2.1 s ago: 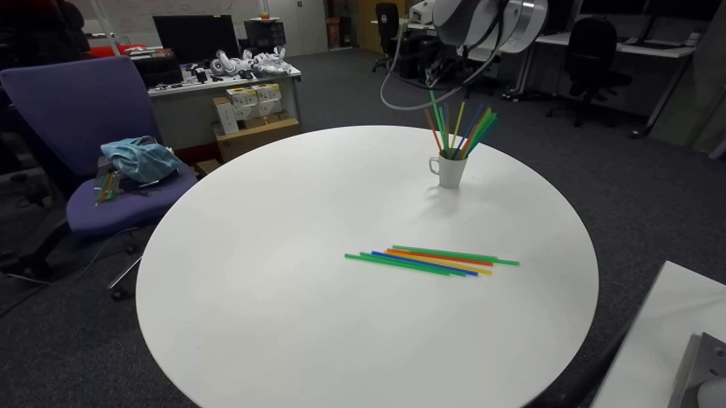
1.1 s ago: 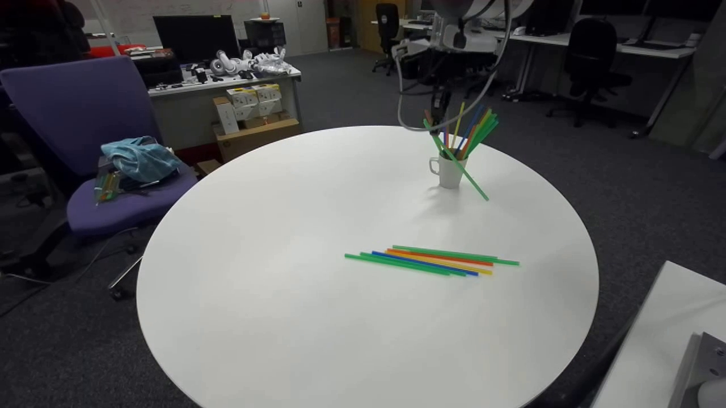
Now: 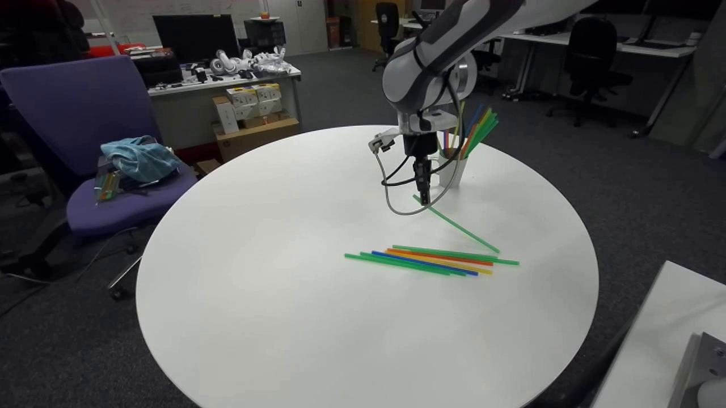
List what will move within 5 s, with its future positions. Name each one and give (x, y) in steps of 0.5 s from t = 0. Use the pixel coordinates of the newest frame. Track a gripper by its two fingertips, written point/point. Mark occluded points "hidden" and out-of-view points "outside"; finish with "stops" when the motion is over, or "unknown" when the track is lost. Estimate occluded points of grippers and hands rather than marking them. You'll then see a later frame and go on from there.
green straw: (456, 224) (455, 229) (454, 234) (454, 239) (454, 239) (454, 239) (454, 241) (454, 248) (454, 252) stops
gripper: (427, 205)/(427, 205) (426, 213)/(426, 209) (425, 217)/(427, 205) (429, 229)/(431, 215) (441, 246)/(442, 228) (449, 251)/(450, 233) (451, 255)/(450, 239) (454, 263)/(452, 247) (453, 268)/(451, 253) (439, 243)/(441, 226) (418, 186)/(423, 165)

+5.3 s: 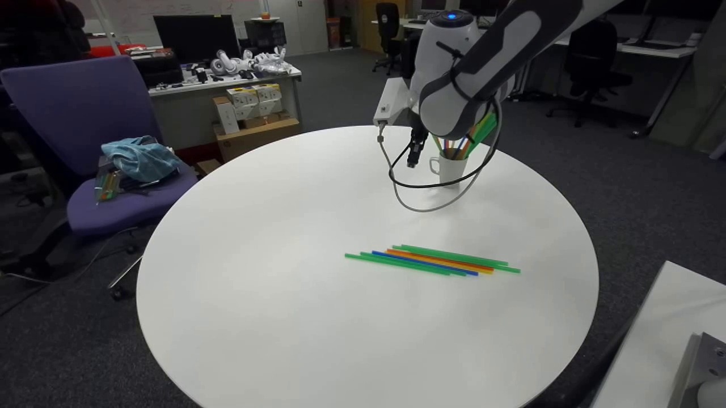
green straw: (445, 145) hidden hidden hidden hidden hidden hidden hidden (437, 144) (439, 167) (450, 201)
gripper: (411, 166)/(416, 141) (409, 138)/(422, 112) (423, 148)/(444, 125) (426, 147)/(448, 126) (423, 143)/(441, 127) (429, 138)/(434, 134) (431, 134)/(431, 134) (427, 107)/(427, 107) (416, 112)/(416, 112) (419, 144)/(419, 144) (429, 189)/(429, 189)

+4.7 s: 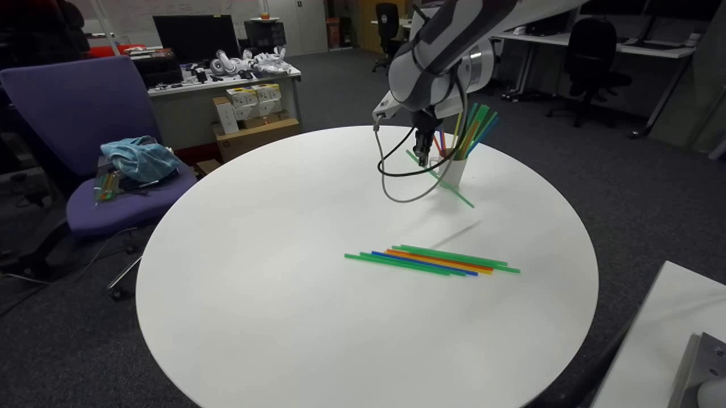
green straw: (440, 178) (462, 215) (472, 233) (470, 240) (468, 247) (467, 255) stops
gripper: (423, 165)/(423, 165) (436, 206)/(436, 206) (452, 229)/(452, 229) (452, 233)/(452, 233) (441, 233)/(441, 231) (433, 229)/(432, 218) (420, 199)/(427, 181) (418, 159)/(434, 142) (418, 140)/(443, 129) (419, 144)/(447, 135) (431, 145)/(458, 133)

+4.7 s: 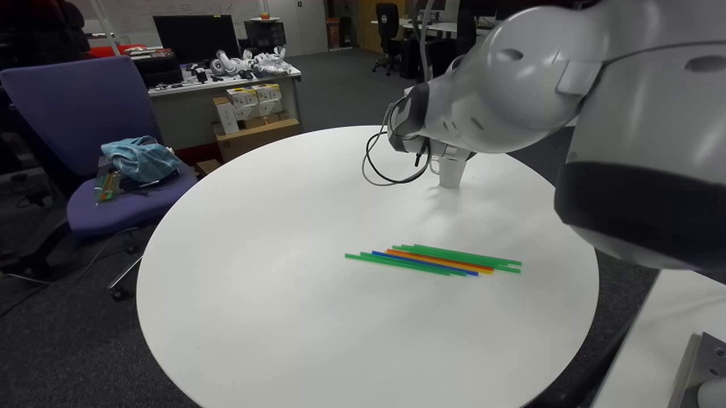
gripper: (424, 146)/(452, 136) (434, 143)/(462, 131) (429, 138)/(457, 125) (422, 136)/(449, 123) (428, 134)/(439, 128) (432, 131)/(432, 131) (421, 133)/(436, 125) (415, 133)/(440, 118) (422, 129)/(436, 120) (430, 107)/(430, 107) (427, 86)/(428, 86)

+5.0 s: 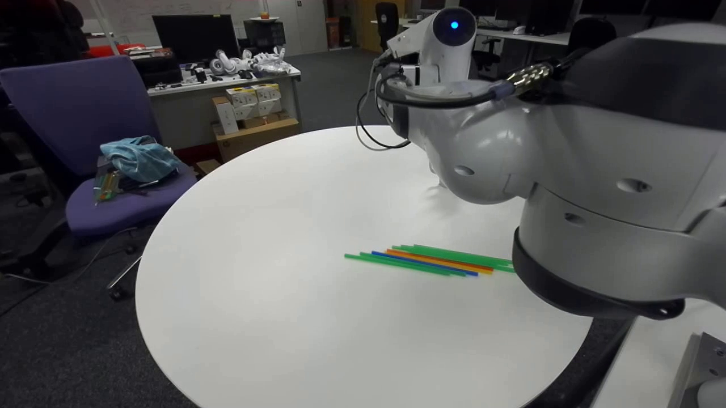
red-orange straw: hidden (408, 116) (404, 152) (428, 191) (450, 206) (466, 216) (475, 236) (463, 244) stops
gripper: (427, 86)/(428, 86) (400, 69)/(400, 68) (377, 113)/(377, 113) (393, 176)/(393, 176) (411, 201)/(411, 201) (431, 217)/(431, 217) (432, 226)/(432, 225) (416, 222)/(420, 217) (408, 203)/(419, 190) (416, 177)/(435, 162) (437, 166)/(464, 158)

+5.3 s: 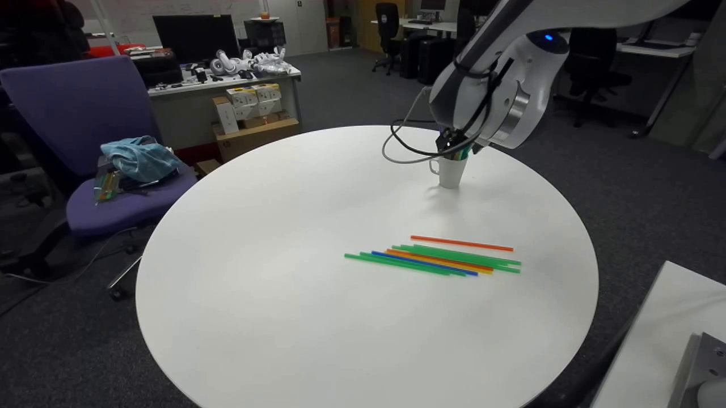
gripper: (442, 155)/(473, 151) (448, 138)/(482, 133) (460, 133)/(490, 126) (493, 133)/(503, 129) (486, 125)/(489, 124) (449, 133)/(470, 123) (442, 135)/(473, 119) (433, 144)/(461, 128) (433, 144)/(461, 128) (423, 140)/(452, 125) (423, 141)/(451, 127)

